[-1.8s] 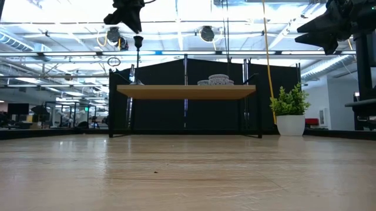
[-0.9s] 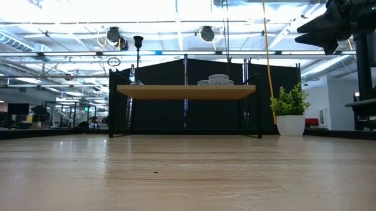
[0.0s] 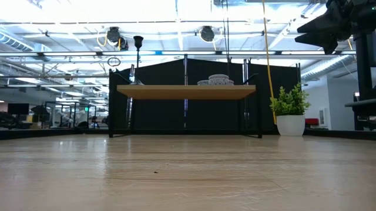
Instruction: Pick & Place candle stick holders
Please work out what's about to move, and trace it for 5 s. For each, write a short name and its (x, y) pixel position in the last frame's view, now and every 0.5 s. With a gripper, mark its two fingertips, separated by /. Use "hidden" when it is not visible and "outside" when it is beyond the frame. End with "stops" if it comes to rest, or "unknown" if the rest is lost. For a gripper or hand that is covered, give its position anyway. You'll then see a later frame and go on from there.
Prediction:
robot's right gripper: (297, 31)/(295, 40) (297, 31)/(295, 40) (297, 32)/(295, 40) (297, 32)/(295, 40) (297, 32)/(295, 40) (297, 32)/(295, 40) (297, 32)/(295, 40) (297, 32)/(295, 40) (297, 32)/(295, 40) (294, 29)/(292, 38) (276, 7)/(272, 20)

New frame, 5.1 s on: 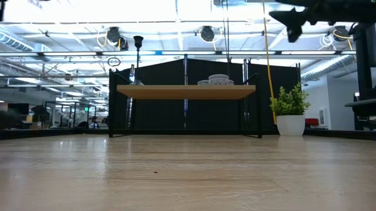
black candlestick holder: (2, 97) (77, 42) (141, 24) (190, 13) (195, 20) (199, 22) (203, 23) (210, 26) stops
robot's right gripper: (273, 1)/(268, 14) outside outside outside outside outside outside outside outside outside outside

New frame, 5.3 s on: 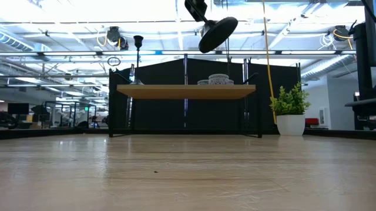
black candlestick holder: (210, 24) (211, 23) (207, 22) (202, 19) (190, 13) (179, 8) (181, 9) (169, 25) (159, 44) (154, 58) (151, 62)
robot's right gripper: outside outside outside outside outside outside outside (167, 2)/(167, 4) (157, 26)/(157, 27) (153, 41)/(153, 42) (149, 43)/(149, 44)

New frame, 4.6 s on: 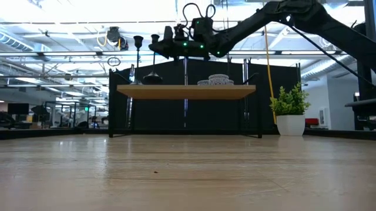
robot's right gripper: (152, 43)/(152, 44) (148, 44)/(148, 45) (148, 51)/(148, 51) (147, 49)/(148, 50) (147, 48)/(148, 50) (146, 47)/(148, 52) (145, 47)/(149, 53) (146, 47)/(150, 54) (148, 46)/(152, 53) (149, 41)/(153, 48) (148, 43)/(152, 50)

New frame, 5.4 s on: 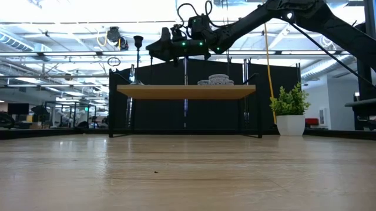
robot's right gripper: (148, 45)/(152, 51) (148, 45)/(150, 49) (148, 42)/(150, 45) (149, 43)/(151, 46) (149, 42)/(151, 45) (146, 44)/(149, 47) (146, 46)/(148, 49) (145, 46)/(149, 52) (151, 56)/(156, 62) (163, 73)/(165, 75) (163, 83)/(163, 83)

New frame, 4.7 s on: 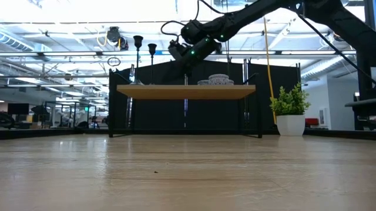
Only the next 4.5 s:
robot's right gripper: (163, 78)/(164, 78) (163, 83)/(163, 83) (162, 82)/(162, 82) (161, 84)/(161, 84) (160, 86)/(160, 86) (156, 86)/(156, 86) (154, 83)/(154, 83) (154, 82)/(154, 82) (154, 85)/(154, 85) (151, 81)/(151, 81)

